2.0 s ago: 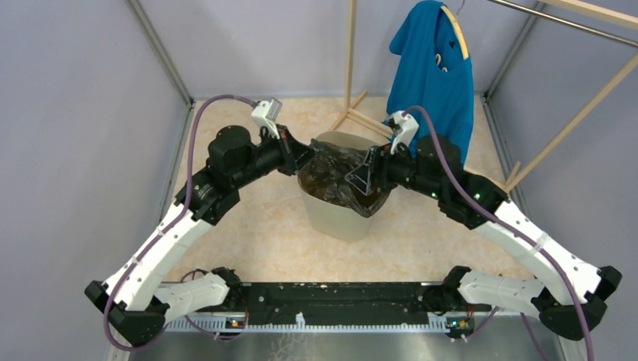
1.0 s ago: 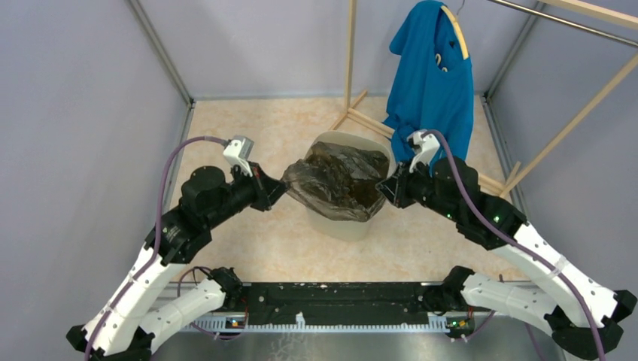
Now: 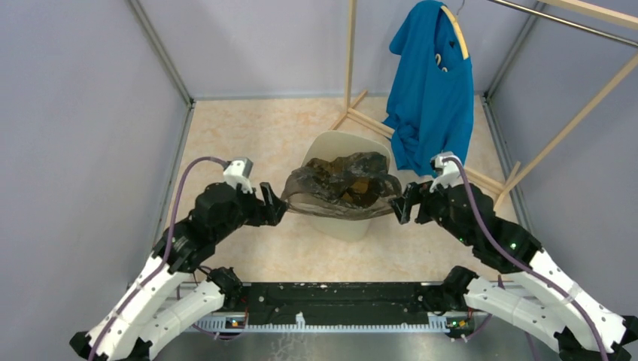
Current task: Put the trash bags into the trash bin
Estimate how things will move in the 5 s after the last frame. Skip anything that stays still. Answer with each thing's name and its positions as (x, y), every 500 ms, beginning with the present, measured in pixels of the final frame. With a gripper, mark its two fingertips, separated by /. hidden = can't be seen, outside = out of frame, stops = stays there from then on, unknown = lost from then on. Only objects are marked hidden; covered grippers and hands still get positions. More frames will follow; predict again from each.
dark translucent trash bag: (342, 185) (343, 186) (344, 186) (344, 182) (342, 174) (342, 169) (345, 171) (345, 173) stops
robot's left gripper: (264, 201)/(288, 203) (289, 172)/(308, 200) (308, 164)/(318, 184) (300, 155)/(300, 155) (291, 136)/(291, 136) (293, 125)/(293, 125) (301, 129)/(301, 129) (294, 162)/(294, 162) (268, 163)/(288, 162) (263, 170)/(286, 169) (279, 182)/(292, 178)
robot's right gripper: (390, 198)/(413, 192) (374, 183)/(400, 162) (359, 173)/(372, 158) (383, 146)/(383, 146) (393, 139)/(393, 139) (390, 134)/(390, 134) (391, 155)/(391, 155) (391, 165)/(391, 165) (402, 168)/(426, 167) (387, 193)/(404, 194) (382, 198)/(390, 200)

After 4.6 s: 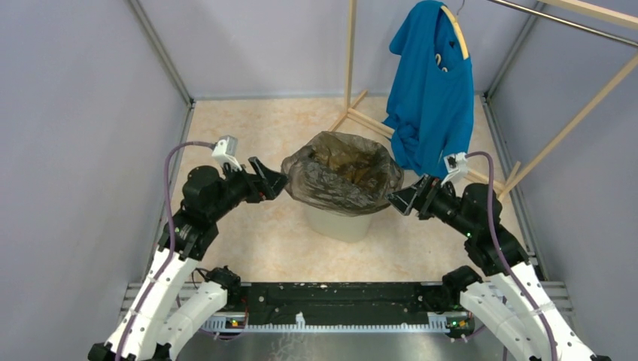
dark translucent trash bag: (343, 174) (342, 176) (342, 178) (343, 184) (342, 185) (341, 184) (341, 185) (343, 186) (345, 186) (345, 183) (344, 177)
robot's left gripper: (270, 177)/(290, 175) (283, 182)/(292, 179) (291, 194)/(291, 194) (298, 213)/(298, 213) (304, 223)/(304, 223) (288, 216)/(292, 215) (264, 174)/(284, 168) (290, 199)/(305, 194) (297, 212)/(309, 206) (297, 213)/(309, 208) (301, 216)/(313, 211)
robot's right gripper: (385, 193)/(400, 195) (383, 197)/(388, 198) (383, 201)/(383, 201) (378, 216)/(378, 216) (377, 220)/(377, 220) (384, 216)/(395, 218) (391, 168)/(406, 167) (329, 182)/(351, 170) (342, 197)/(348, 193) (337, 208)/(340, 207) (334, 213)/(339, 210)

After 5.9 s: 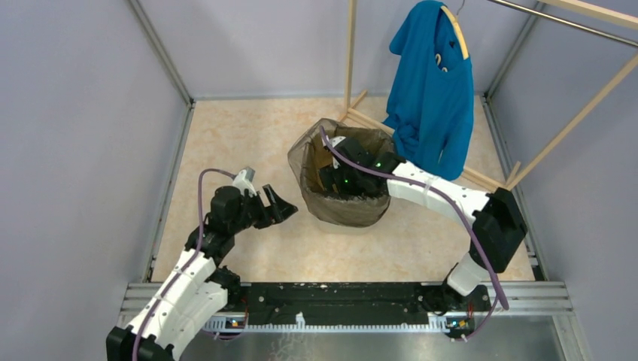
dark translucent trash bag: (342, 174) (342, 174) (345, 174) (351, 176) (352, 178) (353, 178) (357, 172) (377, 155) stops
beige plastic trash bin: (347, 177) (347, 177) (348, 177) (352, 177) (353, 178) (353, 178) (357, 173) (377, 157) stops
robot's left gripper: (279, 212)/(296, 207) (257, 179)/(280, 176) (274, 150)/(297, 144) (300, 164)/(316, 158) (269, 175)/(292, 171) (308, 237)/(324, 239) (334, 225)/(352, 226) (348, 200)/(367, 201) (309, 201)/(328, 204) (231, 132)/(264, 141) (200, 125)/(237, 137)
robot's right gripper: (329, 199)/(348, 191) (326, 184)/(347, 174) (350, 171)/(376, 157) (363, 180)/(389, 166) (373, 177)/(399, 163) (375, 176)/(401, 162) (384, 175)/(410, 162) (398, 177)/(424, 165) (403, 174)/(430, 163) (408, 161)/(437, 152) (423, 157)/(452, 148)

